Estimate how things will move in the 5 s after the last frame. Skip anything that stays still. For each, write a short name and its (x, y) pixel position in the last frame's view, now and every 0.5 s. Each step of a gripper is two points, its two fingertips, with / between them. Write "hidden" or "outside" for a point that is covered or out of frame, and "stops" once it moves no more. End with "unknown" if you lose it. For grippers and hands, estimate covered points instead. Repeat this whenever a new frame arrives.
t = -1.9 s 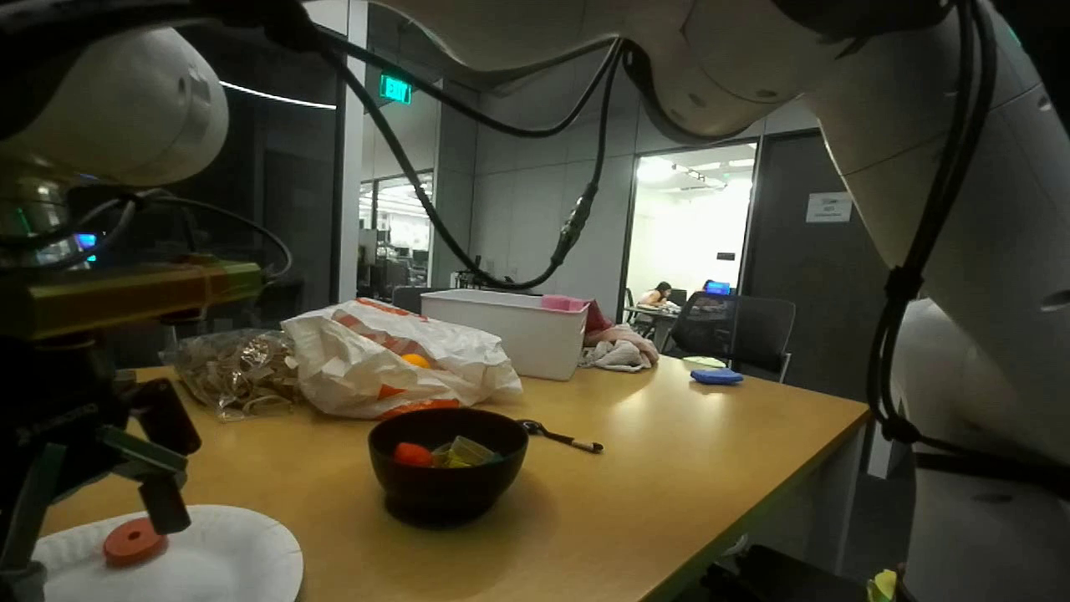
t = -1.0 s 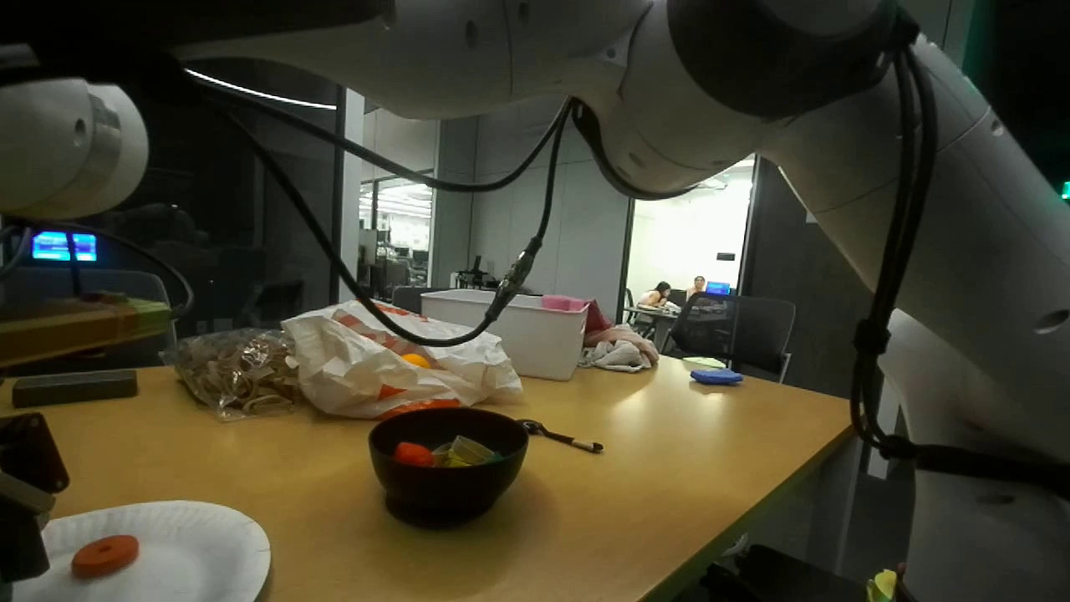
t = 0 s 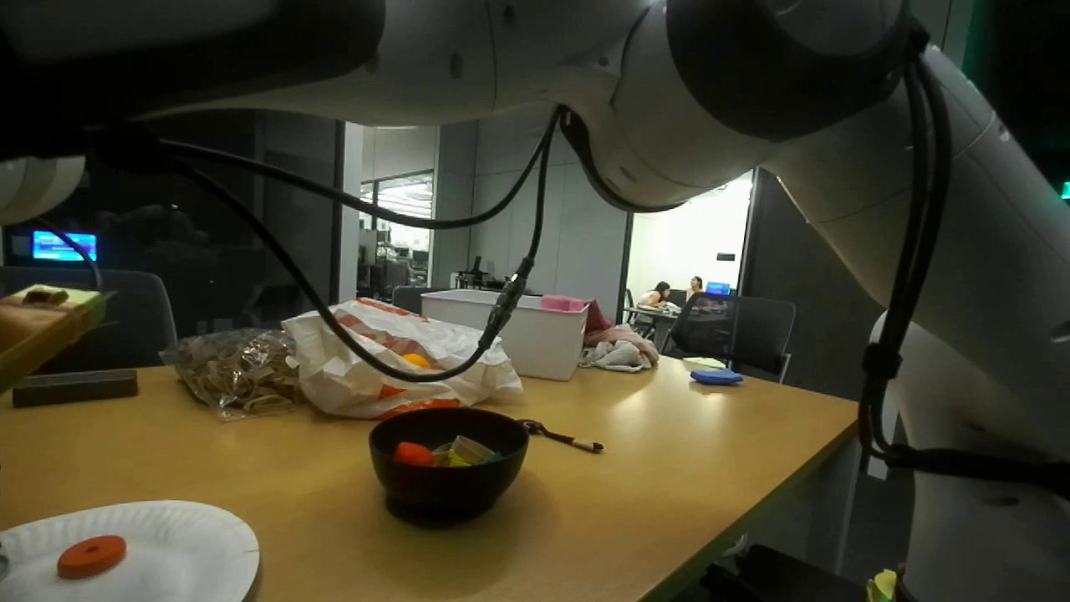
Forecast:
white paper plate: (87, 580) (95, 576) (103, 571) stops
orange disc: (92, 557) (113, 549) (134, 541) stops
teal block: hidden hidden hidden (180, 440) (305, 375) (406, 358) (458, 402) (451, 450) stops
beige rubber band: (0, 564) (11, 558) (21, 553) stops
gripper: outside (1, 568)/outside (85, 522)/(57, 571) (201, 424)/(180, 459) (324, 352)/(299, 376) (440, 348)/(419, 367) (475, 401)/(452, 419) (465, 419)/(428, 450) (406, 413)/(351, 453) (320, 481)/(231, 537) (225, 518)/(96, 586)

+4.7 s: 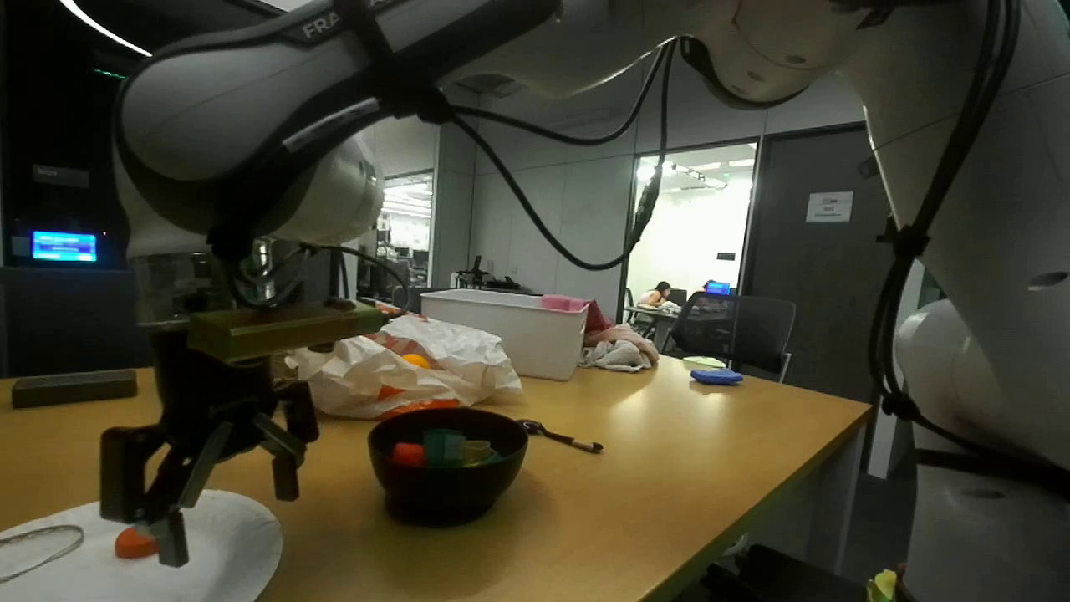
orange disc: (144, 538) (138, 539) (131, 540) (124, 542) (112, 548) (127, 527) (208, 449) (375, 353) (452, 435) (463, 448) (465, 448)
beige rubber band: (25, 552) (19, 554) (14, 556) (10, 556) (30, 546) (63, 532) stops
gripper: (285, 501)/(182, 561) (209, 520)/(77, 590) (199, 526)/(73, 600) (167, 527)/outside (143, 544)/(69, 588) (156, 538)/(100, 573) (231, 420)/(185, 442) (393, 346)/(364, 357) (481, 396)/(455, 410) (467, 395)/(409, 432) (374, 428)/(291, 475)

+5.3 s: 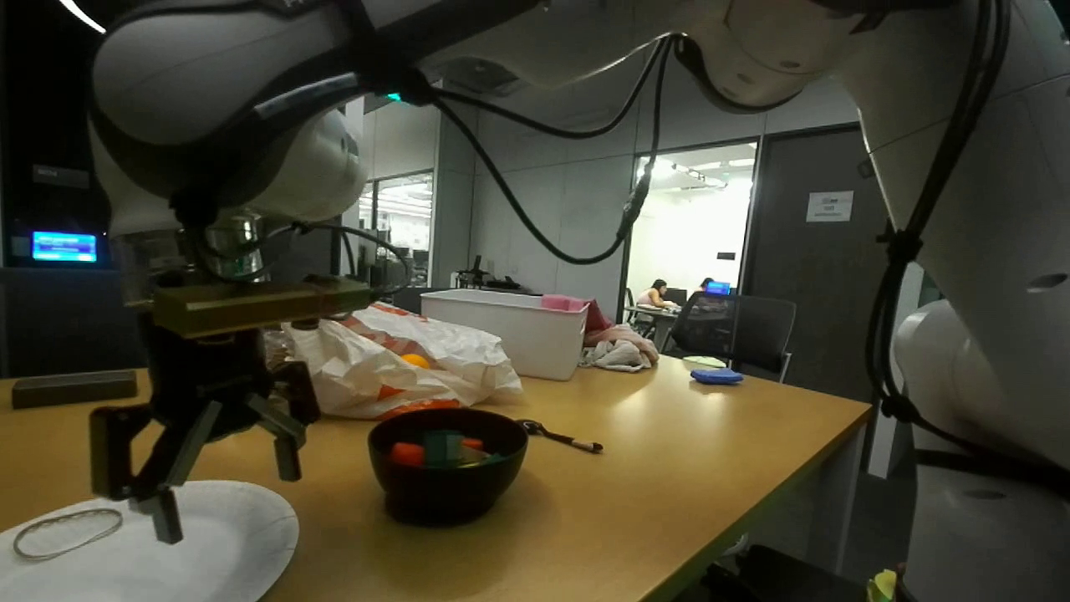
white paper plate: (124, 559) (124, 559) (124, 559) (124, 559) (124, 559) (124, 559) (116, 559) (122, 549) (131, 528) stops
beige rubber band: (69, 532) (69, 532) (69, 532) (69, 532) (69, 532) (69, 532) (70, 529) (82, 521) (86, 513) (68, 523) (50, 533)
gripper: (291, 479)/(182, 537) (169, 543)/outside (109, 545)/outside (116, 556)/outside (92, 543)/outside (79, 538)/outside (62, 518)/outside (79, 516)/outside (59, 535)/outside (29, 553)/(19, 558) (7, 552)/outside

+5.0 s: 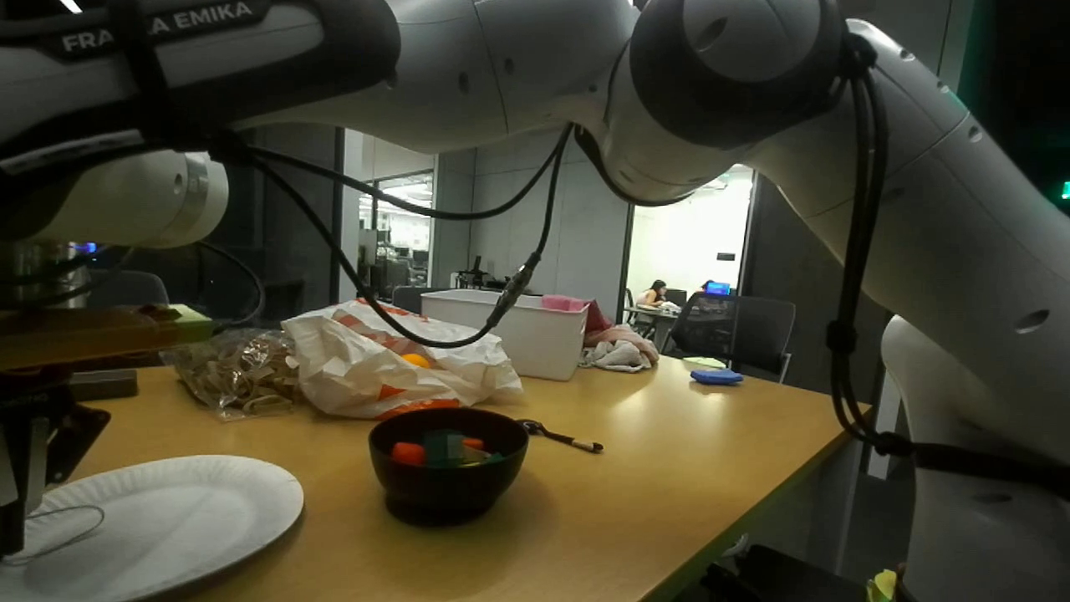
beige rubber band: (50, 533) (33, 542) (33, 542) (34, 542) (40, 540) (54, 538) (54, 528) (61, 481) (182, 377) (319, 350) (410, 363)
gripper: (7, 552)/outside outside (81, 500)/outside (119, 502)/outside (116, 518)/(11, 568) (82, 536)/(52, 550) (73, 539)/(59, 546) (72, 467)/(58, 472) (205, 349)/(194, 351) (341, 324)/(333, 326) (432, 344)/(425, 346)

